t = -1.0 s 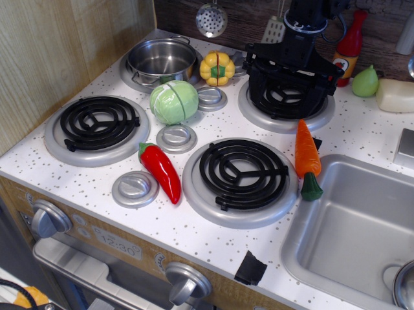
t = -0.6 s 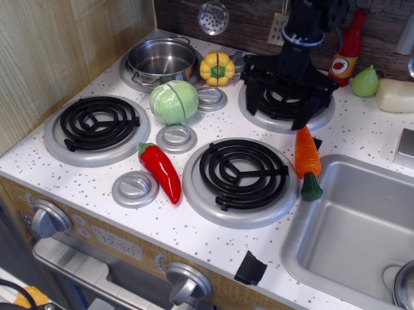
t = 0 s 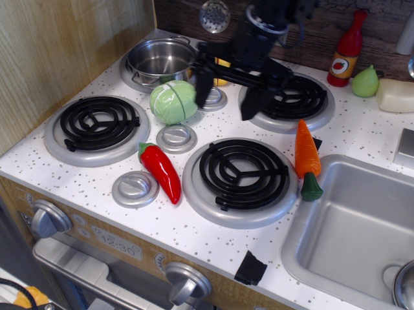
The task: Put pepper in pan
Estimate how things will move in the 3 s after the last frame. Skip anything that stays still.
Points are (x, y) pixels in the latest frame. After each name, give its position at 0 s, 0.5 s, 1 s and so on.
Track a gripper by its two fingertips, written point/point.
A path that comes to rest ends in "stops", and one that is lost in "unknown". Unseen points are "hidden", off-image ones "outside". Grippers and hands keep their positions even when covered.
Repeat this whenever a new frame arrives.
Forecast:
red chili pepper: (161, 170) (161, 170) (161, 170) (164, 160) (162, 153) (159, 102) (156, 52)
black robot gripper: (200, 107)/(246, 119) (160, 144)/(208, 150) (146, 174)/(193, 174) (150, 175)/(179, 173) (148, 169)/(173, 167) (144, 116)/(169, 120) (140, 62)/(164, 72)

